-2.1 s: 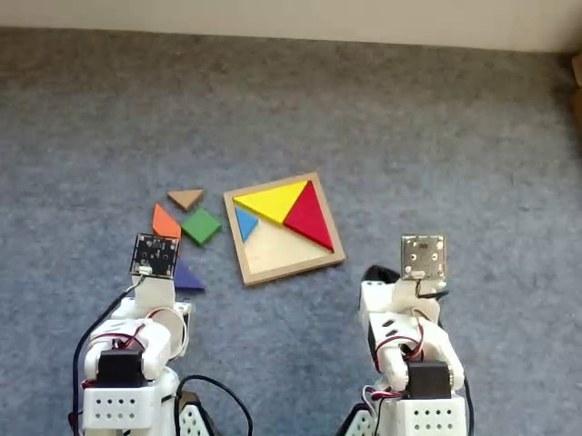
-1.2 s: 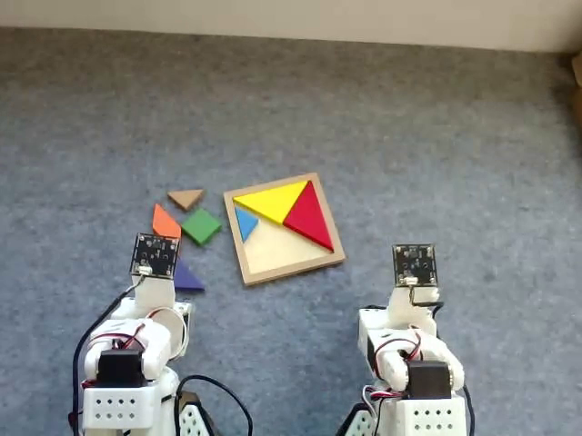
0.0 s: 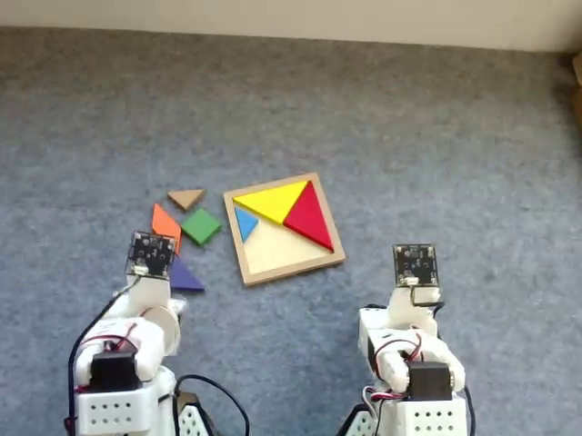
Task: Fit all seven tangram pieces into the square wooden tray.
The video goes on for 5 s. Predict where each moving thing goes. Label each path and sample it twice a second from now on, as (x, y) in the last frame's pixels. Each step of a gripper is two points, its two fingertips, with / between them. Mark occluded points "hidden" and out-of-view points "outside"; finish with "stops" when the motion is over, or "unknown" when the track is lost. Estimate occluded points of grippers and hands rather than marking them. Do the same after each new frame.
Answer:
green square piece: (201, 226) (201, 226) (201, 226) (201, 226) (201, 226) (201, 226) (200, 226) (206, 220) (222, 222) (241, 231) (260, 241)
left gripper: (156, 310)/(145, 308) (137, 292)/(125, 289) (170, 292)/(141, 268) (189, 277)/(157, 249) (207, 262)/(174, 231) (216, 250)/(183, 220) (214, 244)/(187, 217) (219, 236)/(195, 210) (236, 236)/(211, 211) (259, 246)/(231, 220) (281, 255)/(251, 230)

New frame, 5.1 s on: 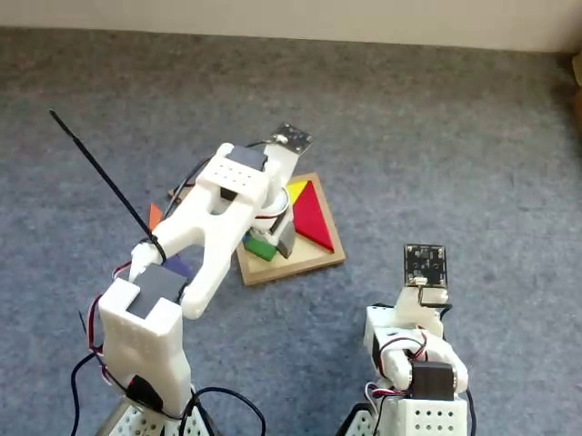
green square piece: (264, 243) (262, 236) (262, 232) stops
left gripper: (286, 257)/(255, 232) (265, 244)/(246, 226) (248, 231)/(226, 218) (233, 218)/(201, 208) (218, 204)/(175, 197) (212, 203)/(168, 198) (209, 205)/(166, 202) (208, 196)/(166, 206) (205, 193)/(170, 209) (203, 195)/(175, 204) (207, 197)/(179, 197)
right gripper: (416, 316)/(407, 316) (416, 316)/(407, 316) (422, 317)/(413, 317) (431, 319)/(422, 318) (440, 320)/(431, 319) stops

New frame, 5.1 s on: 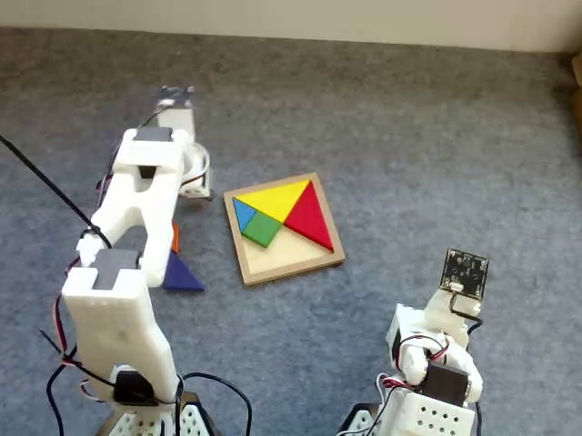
left gripper: (208, 198)/(180, 196) (247, 212)/(224, 201) (274, 235)/(263, 212) (282, 264)/(283, 237) (279, 263)/(280, 237) (274, 255)/(273, 231) (277, 245)/(276, 225) (305, 243)/(286, 223) (305, 256)/(282, 242) (302, 257)/(283, 241) (299, 256)/(285, 235)

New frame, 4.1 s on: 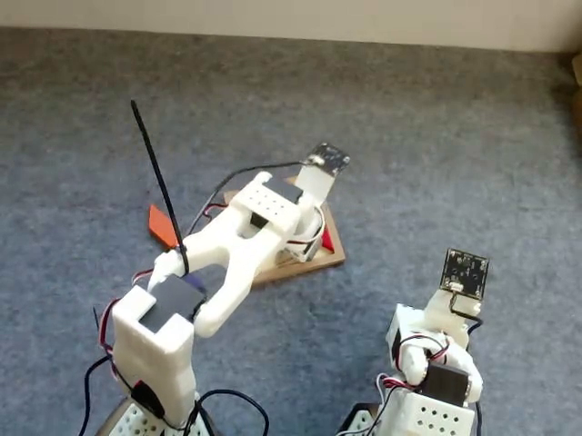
small brown triangle piece: (293, 253) hidden hidden hidden hidden (286, 240) (290, 237) (295, 235) (294, 242) (293, 247) (293, 247)
left gripper: (305, 259)/(281, 245) (301, 257)/(283, 240) (298, 255)/(285, 234) (295, 256)/(286, 233) (296, 255)/(282, 233) (300, 241)/(276, 234) (300, 227)/(277, 240) (300, 224)/(281, 242) (302, 225)/(282, 246) (303, 227)/(278, 244) (303, 243)/(270, 242)

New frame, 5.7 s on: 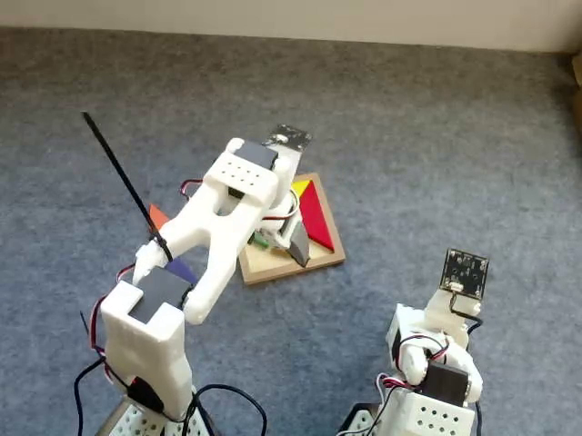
small brown triangle piece: (293, 247) (292, 244) (287, 236) stops
orange parallelogram piece: (164, 228) (164, 228) (164, 228) (164, 228) (164, 228) (164, 228) (164, 228) (162, 228) (160, 213) (223, 187) (286, 205)
left gripper: (304, 266)/(259, 238) (292, 244)/(267, 232) (284, 231)/(266, 223) (258, 222)/(240, 215) (232, 221)/(211, 219) (205, 227)/(180, 231) (179, 233)/(150, 243) (176, 227)/(151, 237) (175, 213)/(149, 219) (234, 195)/(209, 191) (288, 219)/(270, 203)

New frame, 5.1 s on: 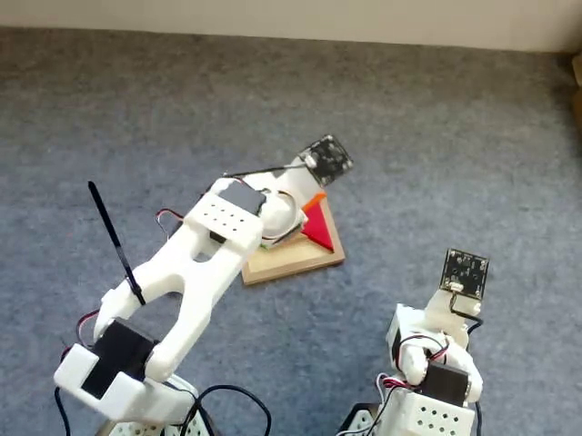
orange parallelogram piece: (298, 211) (299, 237) (296, 247) (291, 251) (292, 250) (297, 249) stops
left gripper: (298, 226)/(281, 208) (295, 252)/(284, 231) (293, 262)/(282, 238) (292, 265)/(277, 240) (284, 265)/(271, 246) (285, 260)/(272, 246) (250, 254)/(232, 246) (188, 250)/(161, 248) (179, 254)/(151, 259) (184, 260)/(155, 272) (189, 266)/(159, 286)

